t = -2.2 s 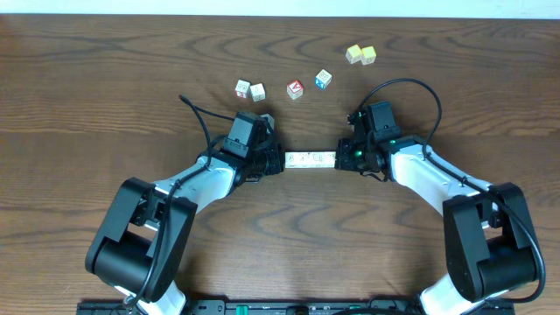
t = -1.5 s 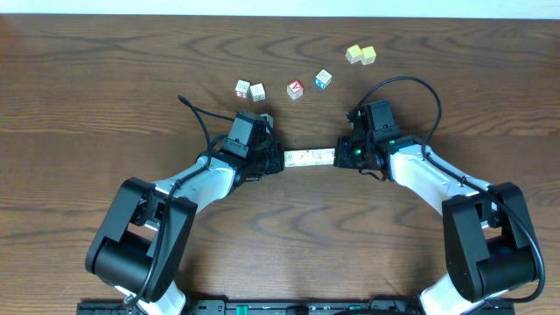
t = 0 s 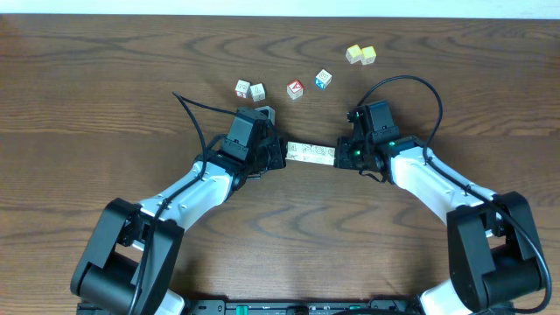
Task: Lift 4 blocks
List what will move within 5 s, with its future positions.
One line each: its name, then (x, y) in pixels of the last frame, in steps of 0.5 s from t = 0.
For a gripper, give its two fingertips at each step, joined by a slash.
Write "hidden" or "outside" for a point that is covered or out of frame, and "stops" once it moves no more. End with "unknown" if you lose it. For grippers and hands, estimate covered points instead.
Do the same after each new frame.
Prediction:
white letter block: (306, 153) (305, 152) (305, 150) (304, 149) (302, 146) stops
white letter block: (319, 155) (319, 152) (318, 150) (318, 147) (316, 145) stops
white letter block: (333, 157) (332, 153) (331, 149) (331, 145) stops
robot's right gripper: (337, 154)/(337, 154) (338, 147)/(338, 147) (337, 147)/(337, 147) (337, 141)/(337, 141) (337, 141)/(337, 141) (335, 137)/(335, 137) stops

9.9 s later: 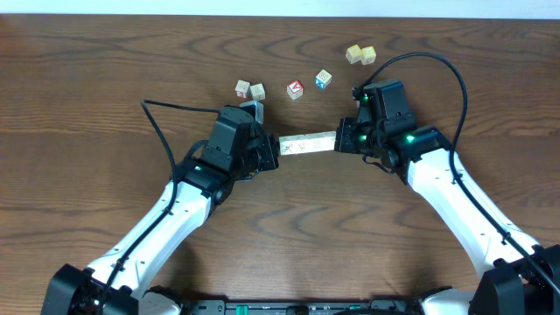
white letter block: (286, 145) (286, 146) (286, 146) (286, 149) (285, 154) (284, 159) (285, 162) (287, 165) (289, 167) (290, 168) (292, 171)
white letter block: (301, 144) (301, 144) (300, 144) (299, 148) (298, 153) (297, 159) (298, 163) (300, 165) (302, 168) stops
white letter block: (315, 143) (315, 143) (315, 143) (314, 147) (313, 153) (311, 159) (312, 163) (313, 165) (315, 168) stops
white letter block: (330, 141) (330, 142) (329, 142) (328, 146) (326, 152) (324, 158) (325, 162) (326, 166) (328, 169) stops
robot's left gripper: (286, 143)/(287, 143) (286, 143)/(287, 143) (286, 143)/(287, 143) (286, 150)/(287, 150) (283, 154)/(284, 154) (284, 158)/(285, 158) (285, 160)/(286, 160) (290, 165)/(291, 165) (292, 164)/(293, 164) (293, 165)/(294, 164) (295, 174)/(296, 174)
robot's right gripper: (336, 133)/(336, 133) (336, 133)/(336, 133) (336, 133)/(336, 133) (333, 136)/(333, 136) (328, 141)/(328, 141) (327, 146)/(327, 146) (330, 159)/(330, 159) (333, 163)/(333, 163) (335, 162)/(335, 162) (335, 160)/(335, 160) (337, 166)/(337, 166)

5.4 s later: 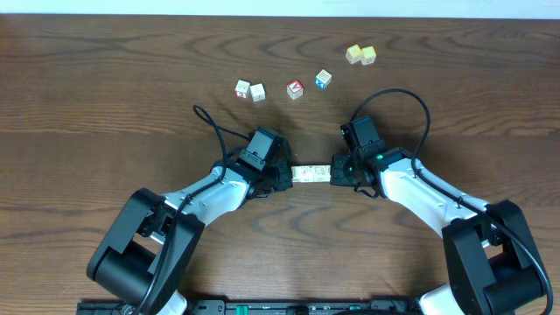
robot's left gripper: (295, 176)/(296, 176) (296, 178)/(297, 178) (296, 182)/(297, 182) (291, 183)/(298, 183) (285, 186)/(294, 185) (267, 178)/(284, 176) (201, 177)/(230, 164) stops
robot's right gripper: (338, 172)/(338, 172) (340, 172)/(342, 172) (343, 178)/(344, 178) (344, 182)/(346, 182) (345, 181)/(349, 181) (349, 178)/(370, 179) (365, 178)/(412, 183) (373, 196)/(422, 201) (375, 196)/(424, 202) (397, 168)/(445, 175) (403, 178)/(453, 173)

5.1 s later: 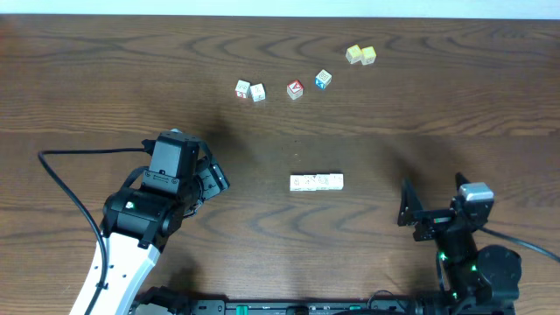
robot's left gripper: (197, 179)/(227, 165) (197, 179)/(227, 165) (197, 179)/(227, 165) (197, 179)/(227, 165) (197, 179)/(227, 165) (197, 179)/(227, 165) (197, 179)/(227, 165) (189, 185)/(220, 172) (163, 178)/(197, 175) (154, 185)/(189, 185) (158, 177)/(192, 179)
robot's right gripper: (405, 179)/(455, 175) (402, 183)/(451, 178) (396, 181)/(442, 177) (396, 181)/(442, 177) (398, 180)/(444, 177) stops

